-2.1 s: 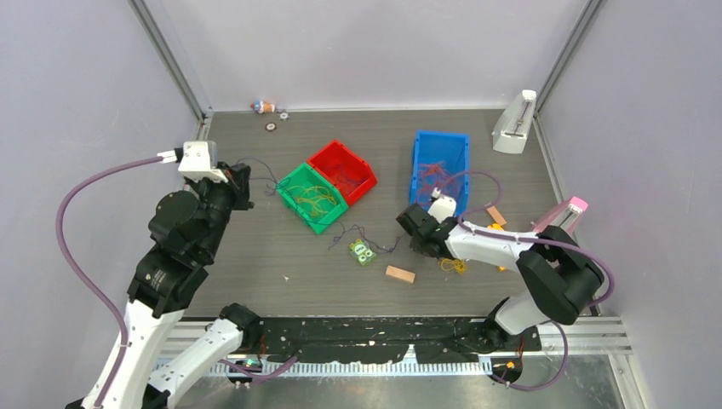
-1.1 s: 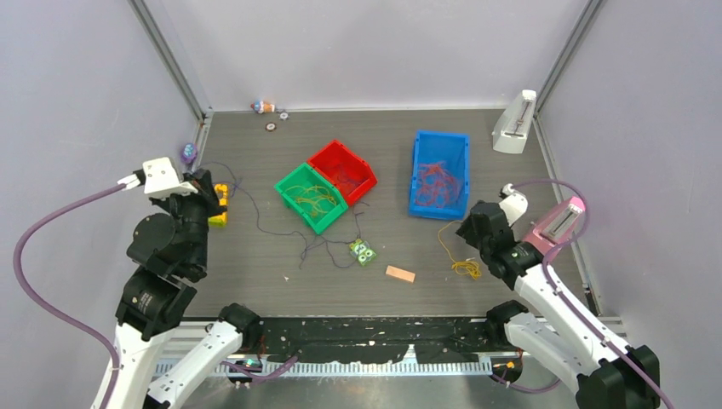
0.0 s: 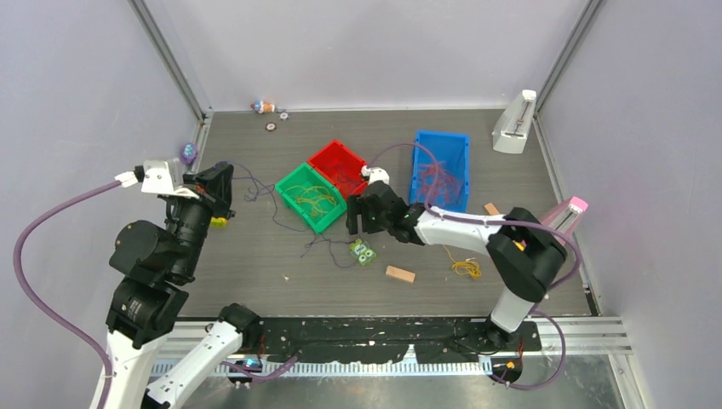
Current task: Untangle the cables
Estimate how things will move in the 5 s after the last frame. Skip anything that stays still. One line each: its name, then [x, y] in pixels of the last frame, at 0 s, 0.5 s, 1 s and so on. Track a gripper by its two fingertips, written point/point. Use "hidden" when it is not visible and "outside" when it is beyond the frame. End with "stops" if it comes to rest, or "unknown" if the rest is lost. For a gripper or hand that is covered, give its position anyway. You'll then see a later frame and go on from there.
purple cable: [272, 203] [266, 198] [258, 194] [235, 198] [230, 200] [244, 192] [253, 159] [291, 122] [320, 100] [330, 100] [333, 110]
purple cable: [336, 247] [350, 238] [367, 226] [412, 233] [436, 237] [419, 241] [410, 253] stops
robot's left gripper: [231, 162]/[232, 162] [225, 165]/[226, 165] [211, 170]/[212, 170] [209, 179]/[211, 179] [189, 183]/[190, 183] [201, 159]/[203, 159] [234, 123]/[235, 123] [265, 97]/[266, 97] [306, 69]/[307, 69] [308, 54]/[309, 53] [315, 98]/[316, 98]
robot's right gripper: [348, 224]/[373, 219] [358, 225]/[361, 224] [405, 206]/[406, 206] [481, 201]/[483, 201] [499, 210]/[500, 210] [442, 236]/[443, 236] [420, 246]/[446, 248] [421, 241]/[448, 241] stops

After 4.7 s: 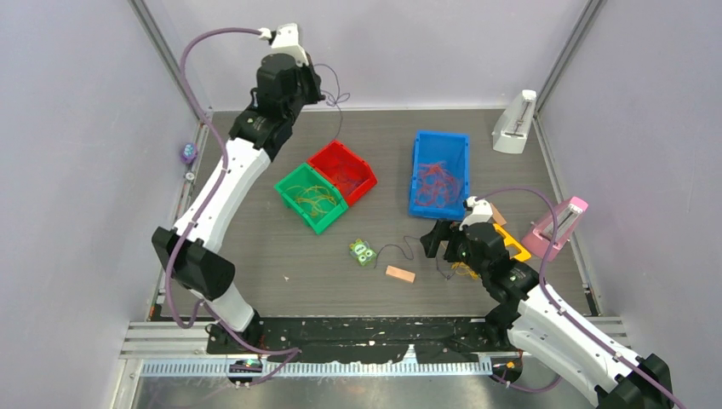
purple cable: [334, 101] [332, 117] [324, 74] [331, 120] [338, 154] [341, 164] [345, 173] stops
robot's left gripper: [317, 77]/[318, 77] [313, 93]/[314, 93] [304, 41]/[305, 41] [317, 122]/[318, 122] [319, 142]/[320, 142] [330, 161]/[331, 160] [332, 174]/[342, 172] [315, 162]/[346, 157] [312, 169]/[345, 168] [305, 189]/[337, 195] [303, 189]/[335, 196]
robot's right gripper: [422, 239]/[450, 239] [422, 239]/[450, 239] [420, 238]/[448, 238] [420, 238]/[448, 238] [421, 237]/[448, 237] [423, 237]/[450, 237] [423, 238]/[450, 238] [424, 239]/[451, 239] [423, 240]/[454, 242] [400, 244]/[429, 236] [411, 250]/[439, 242]

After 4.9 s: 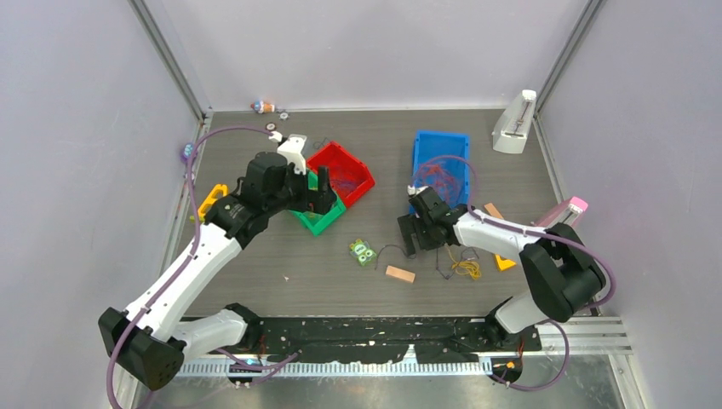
purple cable: [416, 254] [401, 231] [382, 204] [347, 161] [329, 145] [339, 168] [345, 178] [347, 181] [347, 181] [347, 181] hidden
yellow cable with coiled end: [463, 263] [454, 260] [447, 258] stops
robot's left gripper: [303, 189]/[335, 196] [303, 192]/[335, 199] [292, 195]/[325, 198] [277, 206]/[308, 201] [263, 210]/[296, 205] [261, 211]/[294, 207] [262, 211]/[296, 208] [262, 211]/[296, 208] [279, 220]/[309, 220] [313, 220]/[343, 228] [339, 189]/[365, 203]
robot's right gripper: [410, 250]/[439, 241] [414, 239]/[415, 239] [388, 172]/[389, 172] [354, 138]/[356, 138] [332, 119]/[333, 119] [345, 153]/[346, 153] [345, 185]/[346, 185] [332, 170]/[352, 164] [361, 183]/[392, 178] [403, 205]/[433, 203] [420, 208]/[450, 206]

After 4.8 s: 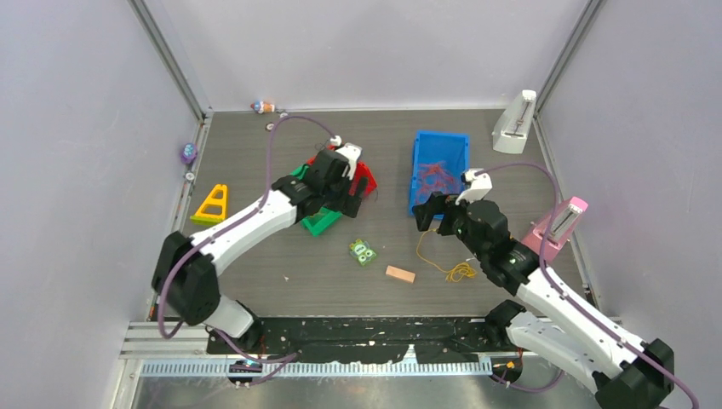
yellow cable with coiled end: [447, 258] [447, 258] [447, 258] [447, 258] [447, 258] [446, 258] [440, 257] [427, 257] [407, 253] [378, 238] [344, 219]
robot's left gripper: [329, 193]/[357, 206] [355, 189]/[370, 197] [355, 191]/[356, 191] [336, 157]/[337, 157] [333, 179]/[346, 182] [329, 154]/[356, 158] [309, 178]/[341, 180] [293, 186]/[326, 188] [288, 188]/[321, 190] [271, 192]/[305, 193] [237, 196]/[276, 196]
robot's right gripper: [415, 208]/[445, 206] [425, 212]/[455, 211] [422, 215]/[452, 213] [421, 215]/[451, 213] [439, 236]/[471, 241] [452, 258]/[484, 270] [452, 263]/[479, 277] [447, 257]/[449, 257] [413, 233]/[414, 232] [382, 216]/[383, 216] [349, 189]/[351, 188]

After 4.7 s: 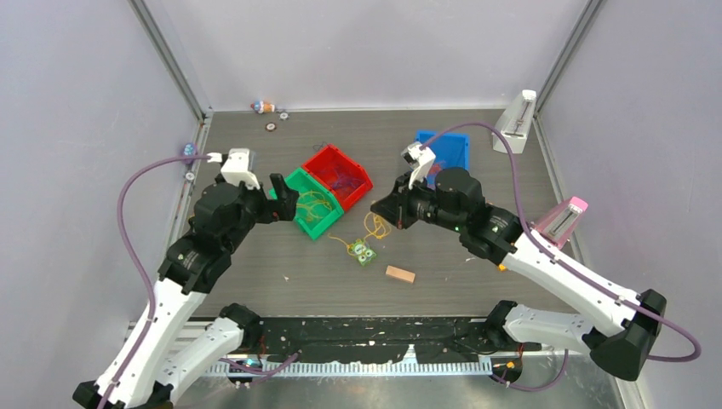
yellow cable with coiled end: [367, 232] [332, 212] [318, 188] [328, 168] [329, 172] [322, 183] [312, 196] [305, 205] stops
robot's left gripper: [261, 191]/[296, 191] [226, 199]/[266, 200] [219, 211]/[259, 211] [221, 209]/[262, 210] [222, 208]/[263, 209] [224, 208]/[264, 209] [227, 208]/[267, 210] [230, 208]/[270, 210] [231, 208]/[271, 210] [237, 209]/[276, 211] [252, 234]/[286, 231]
robot's right gripper: [373, 207]/[374, 206] [334, 183]/[335, 182] [320, 167]/[321, 166] [332, 134]/[334, 133] [333, 142]/[334, 141] [315, 177]/[317, 177] [302, 204]/[303, 204] [303, 207]/[318, 202] [320, 197]/[350, 185] [388, 205]/[420, 196] [456, 198]/[489, 202]

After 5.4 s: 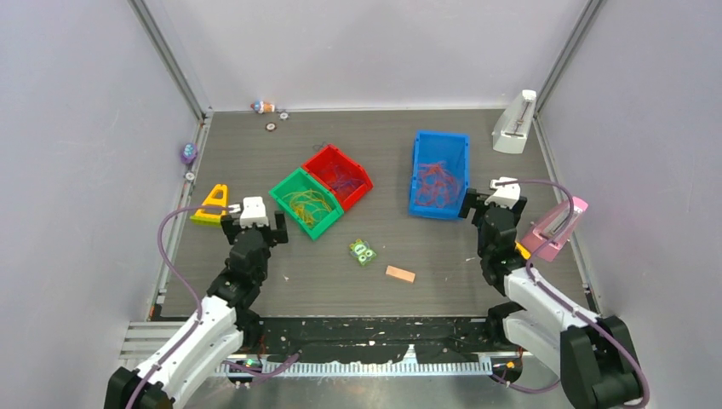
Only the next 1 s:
robot's left gripper: [241, 219]/[276, 216] [230, 206]/[262, 202] [235, 201]/[268, 198]

